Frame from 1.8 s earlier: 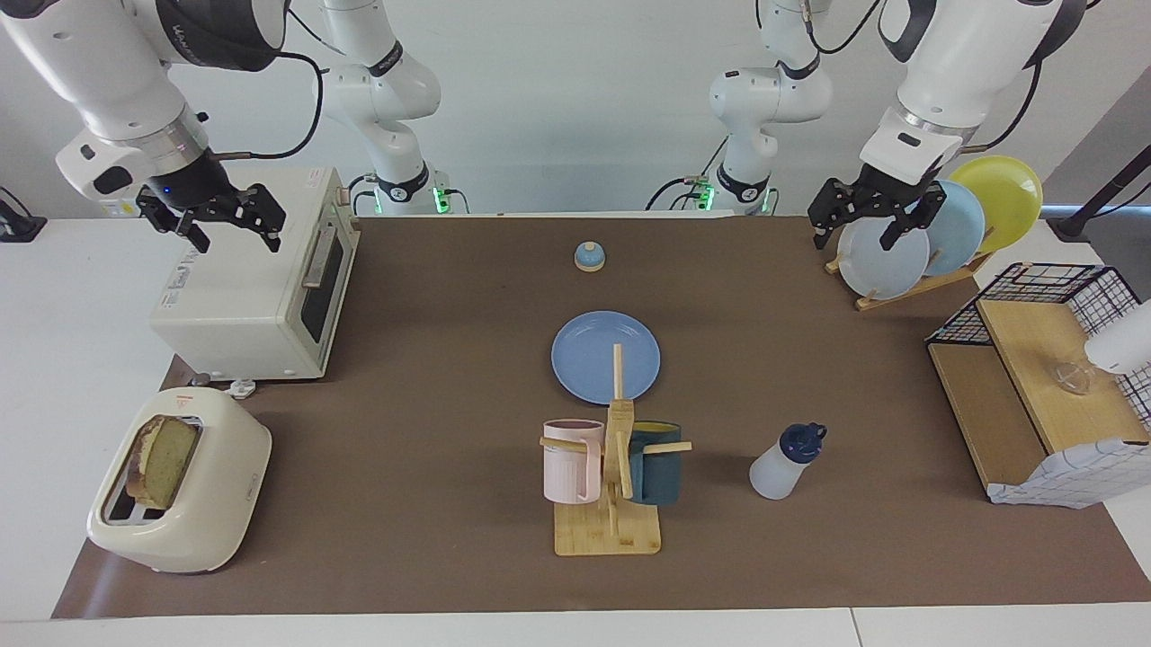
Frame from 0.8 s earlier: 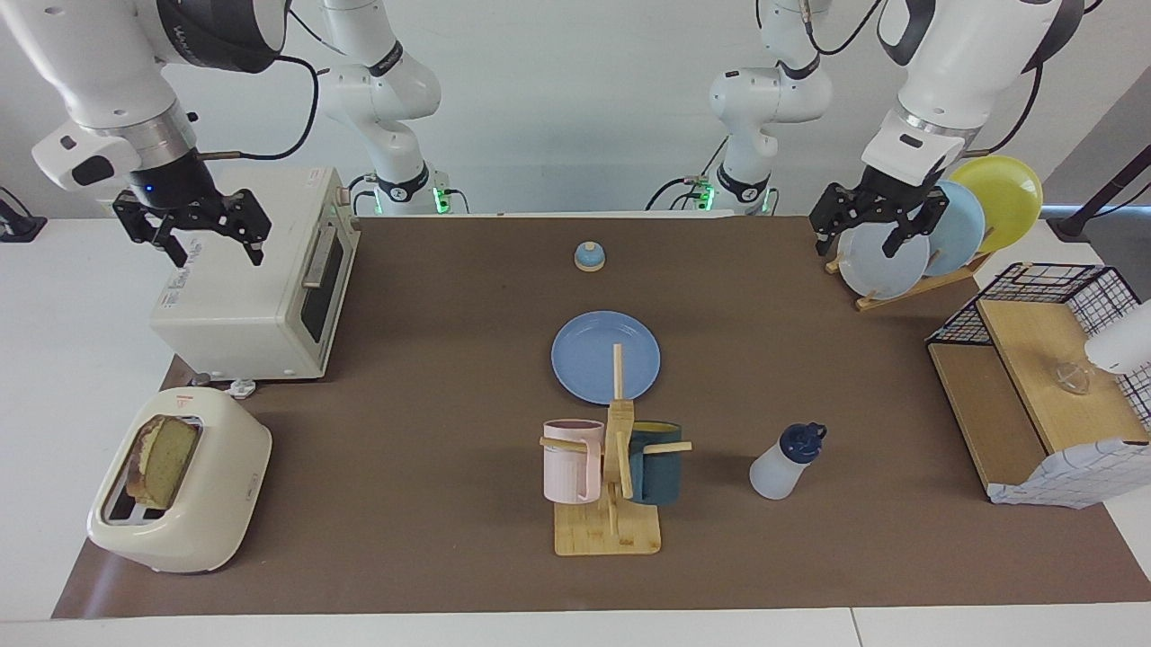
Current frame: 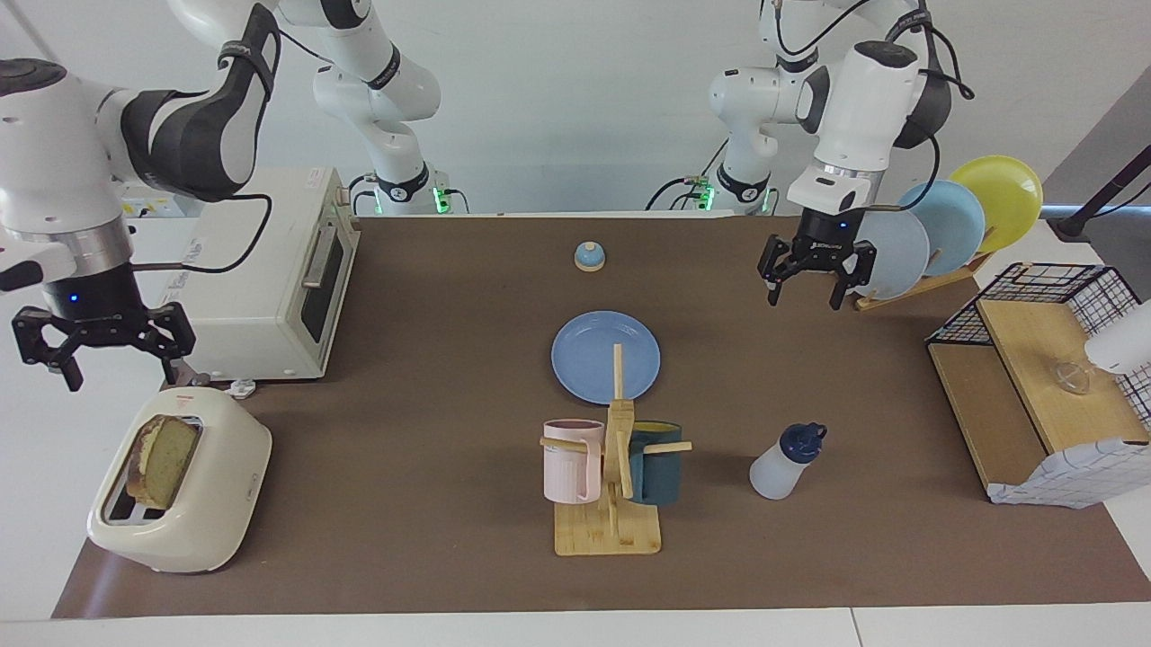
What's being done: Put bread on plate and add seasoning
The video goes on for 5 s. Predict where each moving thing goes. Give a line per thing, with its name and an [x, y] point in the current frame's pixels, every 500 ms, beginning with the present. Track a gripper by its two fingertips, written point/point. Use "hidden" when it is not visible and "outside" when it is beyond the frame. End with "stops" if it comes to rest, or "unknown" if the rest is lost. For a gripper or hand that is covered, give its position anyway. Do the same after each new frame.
slice of bread: [162, 464] [162, 464] [162, 464] [162, 461] [197, 398] [330, 329] [481, 303] [577, 315] [611, 345] [607, 344] [599, 342]
robot's left gripper: [777, 303]/[835, 306] [743, 335]/[796, 340] [726, 382]/[775, 387] [737, 409]/[788, 412] [742, 434]/[796, 431] [749, 447]/[803, 442] [773, 465]/[828, 457] [777, 477]/[833, 469] [768, 480]/[824, 472] stops
robot's right gripper: [80, 387]/[169, 381] [73, 438]/[161, 431] [114, 451]/[182, 444] [154, 444]/[164, 442] [133, 386]/[143, 384] [299, 294]/[305, 292] [491, 273]/[496, 271] [584, 292]/[588, 290] [597, 332]/[601, 331] [590, 334]/[593, 333] [583, 331]/[586, 329]

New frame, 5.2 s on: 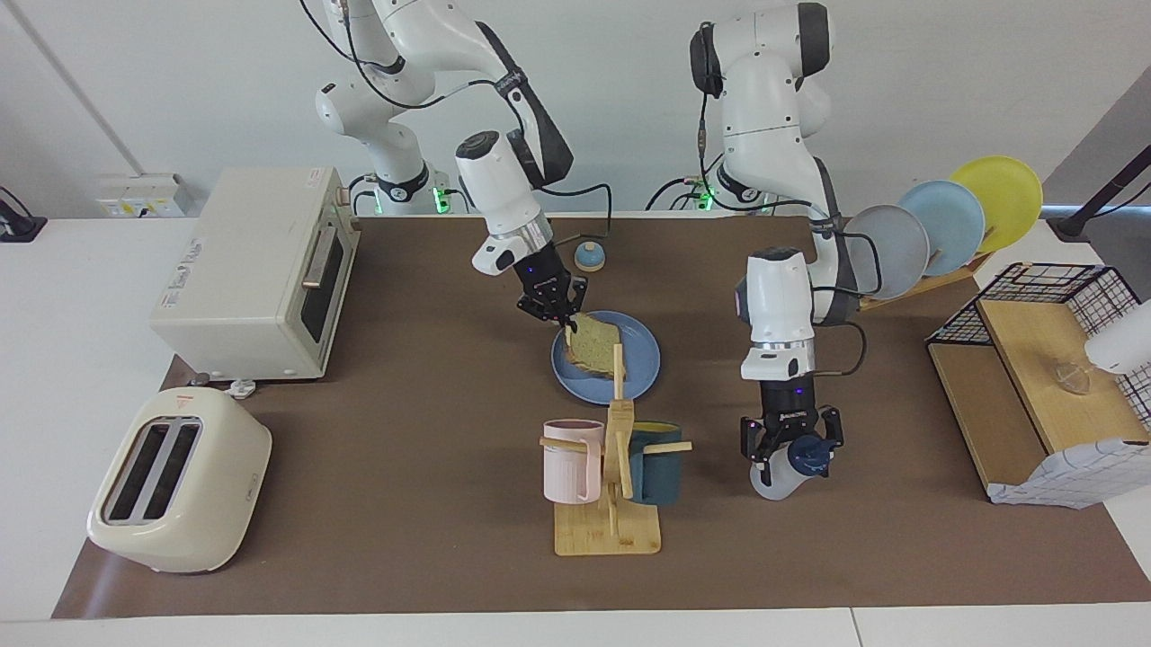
seasoning bottle with blue cap: [789, 467] [796, 470] [803, 470] [817, 450] [825, 356] [766, 277] [705, 201] [668, 162] [645, 141] [638, 134] [638, 133]
robot's left gripper: [770, 484]/[823, 476] [785, 490]/[814, 485] [799, 492]/[822, 487] [808, 473]/[833, 469] [803, 375]/[831, 378] [756, 288]/[783, 299] [679, 211]/[700, 227] [657, 176]/[671, 194] [630, 151]/[639, 170] [621, 149]/[628, 169] [620, 149]/[628, 168]
robot's right gripper: [571, 334]/[574, 333] [552, 336]/[578, 330] [529, 339]/[575, 327] [441, 331]/[495, 320] [354, 283]/[413, 279] [271, 254]/[334, 256] [261, 264]/[325, 268] [246, 263]/[309, 267] [245, 262]/[308, 267] stops

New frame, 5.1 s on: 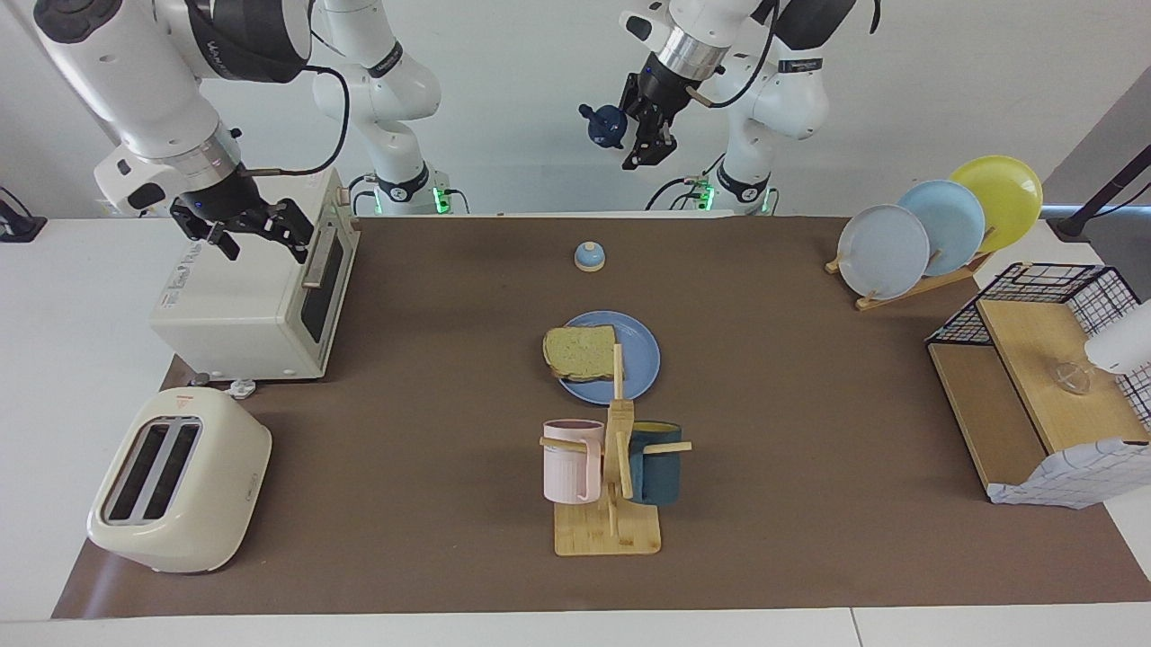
robot's right gripper: [237, 256]/[301, 259] [237, 256]/[301, 259] [288, 250]/[345, 247] [398, 169]/[455, 159] [523, 88]/[573, 72] [579, 94]/[613, 81] [575, 112]/[608, 100] [573, 113]/[600, 102] [580, 110]/[589, 107] [570, 116]/[574, 115] [510, 152]/[520, 148]

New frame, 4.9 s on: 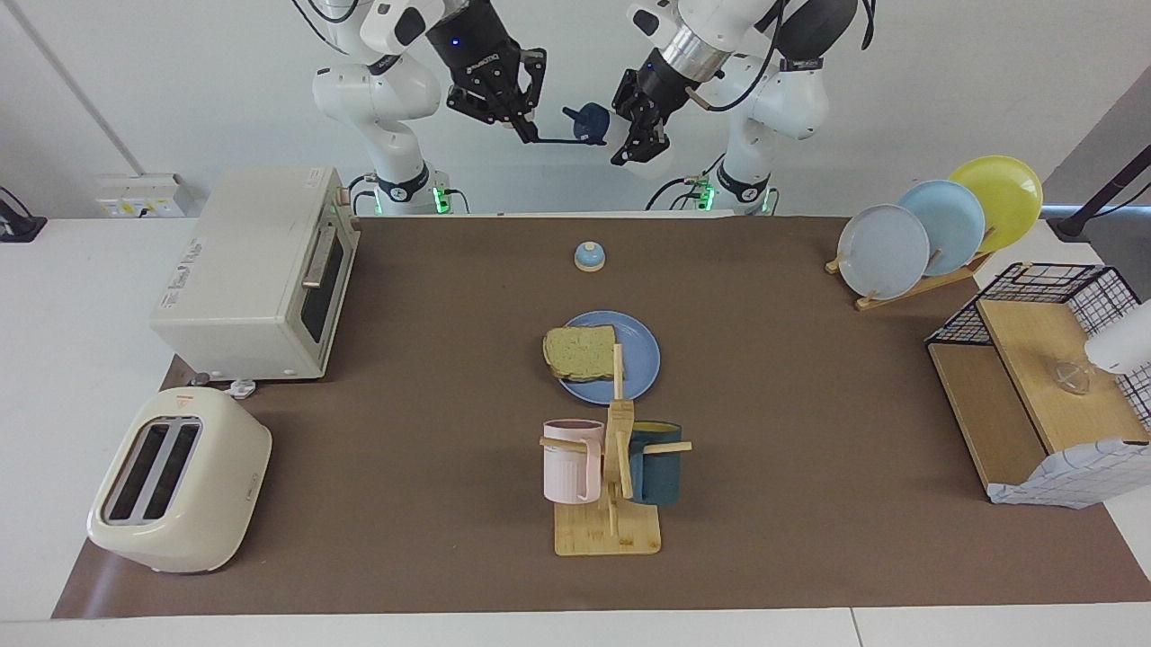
seasoning bottle with blue cap: [626, 131] [628, 136] [628, 137] [635, 147] [643, 164] [650, 185] [655, 216] [652, 248] [650, 261] [660, 268] [672, 274]
robot's left gripper: [610, 144]/[616, 164] [612, 146]/[618, 166] [613, 146]/[619, 166] [619, 153]/[626, 172] [630, 174]/[638, 193] [639, 193]/[646, 211] [648, 222]/[655, 240] [652, 255]/[658, 272] [648, 268]/[653, 283] [663, 273]/[668, 288] [672, 278]/[678, 293]
robot's right gripper: [527, 141]/[530, 140] [434, 216]/[481, 205] [308, 276]/[376, 271] [261, 311]/[331, 309] [258, 320]/[325, 318] [257, 316]/[322, 315] [266, 315]/[330, 313] [265, 309]/[331, 308] [256, 295]/[323, 295] [250, 277]/[316, 278] [262, 269]/[325, 269]

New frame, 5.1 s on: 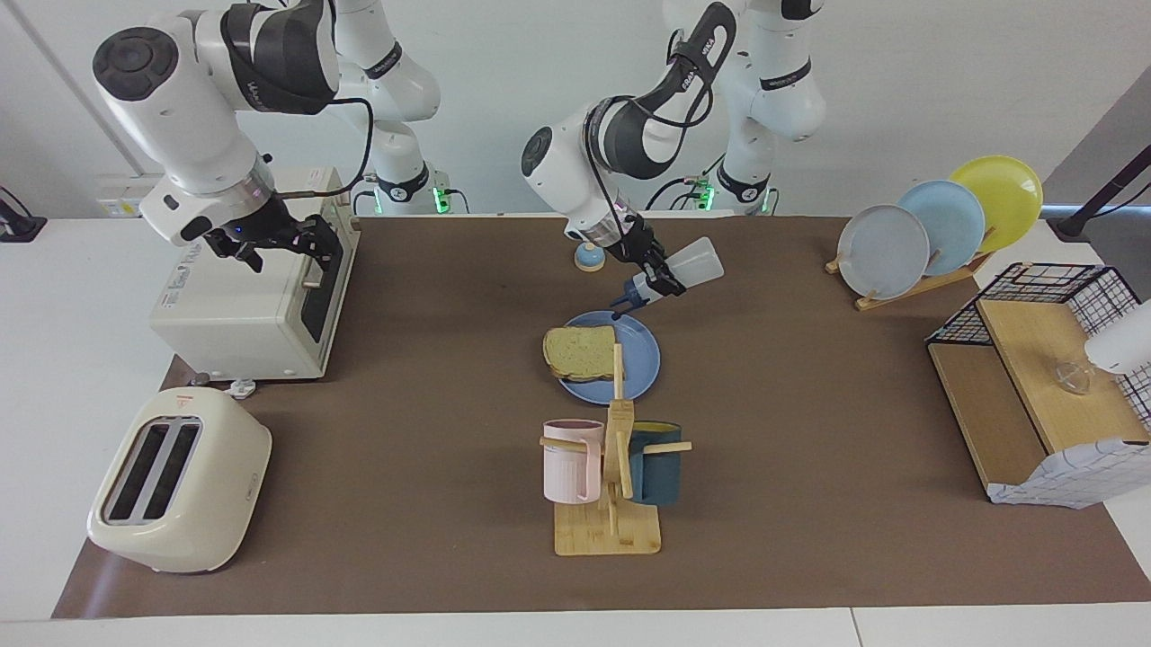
seasoning bottle with blue cap: [674, 275] [693, 279] [695, 278] [638, 247] [627, 236] [691, 273] [685, 277] [633, 255] [648, 262] [686, 285] [669, 283]
robot's left gripper: [677, 279]/[682, 294] [699, 286]/[705, 300] [700, 286]/[705, 300] [641, 253]/[645, 265] [632, 242]/[637, 253] [691, 282]/[701, 293] [692, 291]/[701, 302] [625, 260]/[631, 271] [647, 270]/[655, 281] [701, 299]/[713, 309] [657, 286]/[666, 296]
robot's right gripper: [262, 268]/[325, 267] [260, 260]/[323, 260] [253, 261]/[317, 261] [231, 254]/[294, 257] stops

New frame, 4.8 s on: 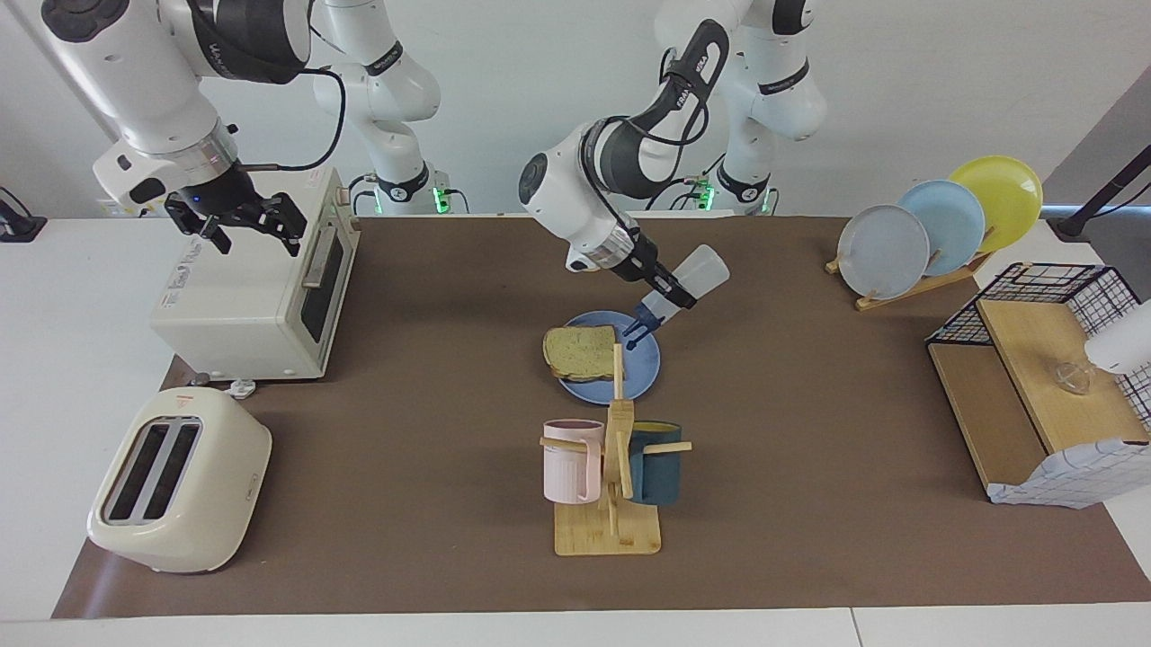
seasoning bottle with blue cap: [683, 289] [647, 274] [653, 270] [671, 267] [715, 262] [765, 261] [812, 288] [815, 304] [814, 332] [791, 370] [770, 405]
robot's left gripper: [682, 295]/[693, 306] [639, 280]/[648, 290] [648, 282]/[660, 291] [667, 277]/[681, 285] [709, 274]/[727, 283] [768, 268]/[792, 278] [806, 295]/[833, 303] [808, 314]/[837, 323] [799, 345]/[827, 351] [776, 387]/[803, 391] [760, 423]/[785, 427]

